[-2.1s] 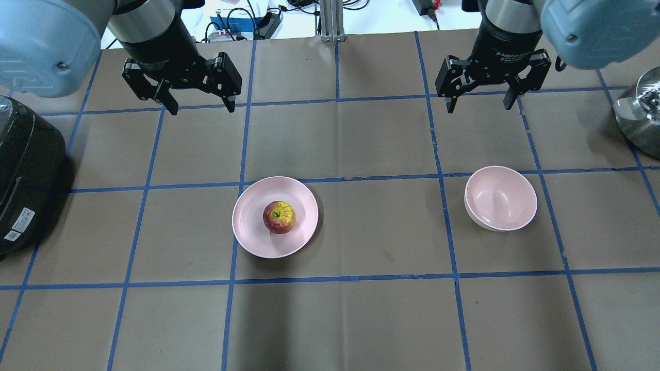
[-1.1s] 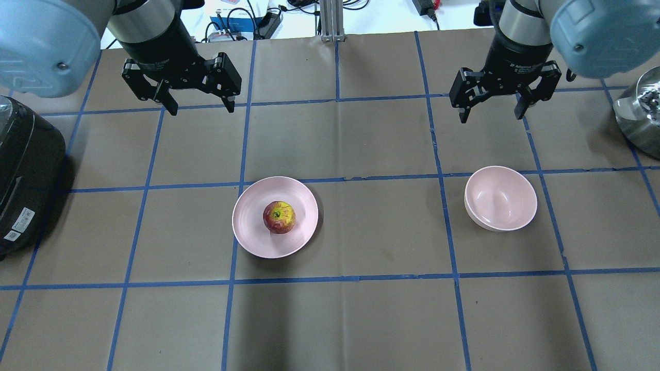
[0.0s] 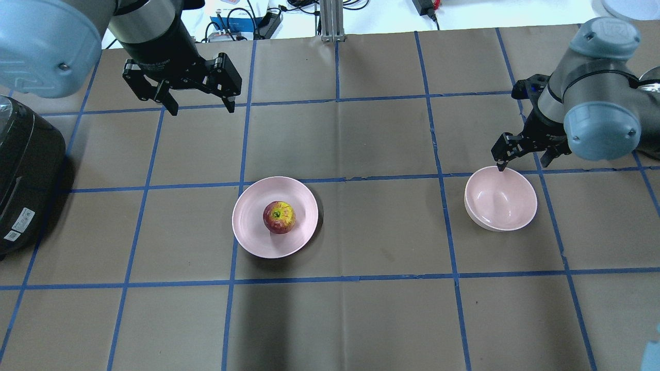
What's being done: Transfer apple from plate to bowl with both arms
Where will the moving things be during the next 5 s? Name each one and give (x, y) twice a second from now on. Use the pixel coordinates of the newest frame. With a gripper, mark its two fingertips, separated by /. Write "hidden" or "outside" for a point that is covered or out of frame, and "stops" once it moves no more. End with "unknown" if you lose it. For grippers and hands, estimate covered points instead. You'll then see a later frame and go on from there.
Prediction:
pink bowl: (500, 199) (500, 198) (495, 193) (458, 184) (423, 177) (407, 190) (398, 199) stops
robot's left gripper: (179, 111)/(231, 109) (179, 112)/(231, 109) (179, 112)/(231, 109) (179, 112)/(231, 109) (179, 111)/(231, 109) (182, 113)/(233, 110) (211, 152)/(257, 152) (237, 204)/(276, 200) (258, 221)/(296, 214) (267, 222)/(304, 217) (265, 217)/(297, 216)
robot's right gripper: (502, 167)/(542, 163) (506, 193)/(541, 191) (524, 192)/(529, 192) (503, 174)/(505, 174) (453, 178)/(455, 178) (429, 191)/(431, 191) (426, 200)/(429, 200) (433, 161)/(463, 162) (473, 96)/(523, 97) (480, 92)/(533, 93) (499, 99)/(554, 96)

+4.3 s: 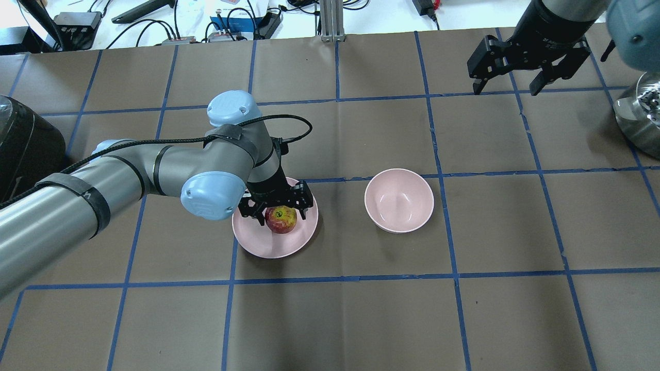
red-yellow apple: (280, 217) (281, 217) (282, 210) (311, 188) (344, 191) (377, 196) (397, 200) stops
robot's left gripper: (264, 222)/(302, 216) (264, 219)/(299, 218) (267, 211)/(296, 210) (293, 191)/(324, 185) (344, 184)/(374, 172) (377, 200)/(405, 189) (377, 200)/(414, 187) (349, 173)/(391, 164) (278, 142)/(323, 140) (209, 120)/(255, 126) (183, 124)/(233, 129)
robot's right gripper: (477, 90)/(530, 91) (493, 96)/(547, 94) (501, 103)/(556, 99) (502, 104)/(557, 101) (507, 104)/(563, 100) (512, 107)/(568, 102) (513, 108)/(569, 102) (510, 107)/(566, 102) (477, 104)/(530, 102) (459, 106)/(511, 104) (453, 108)/(506, 107)

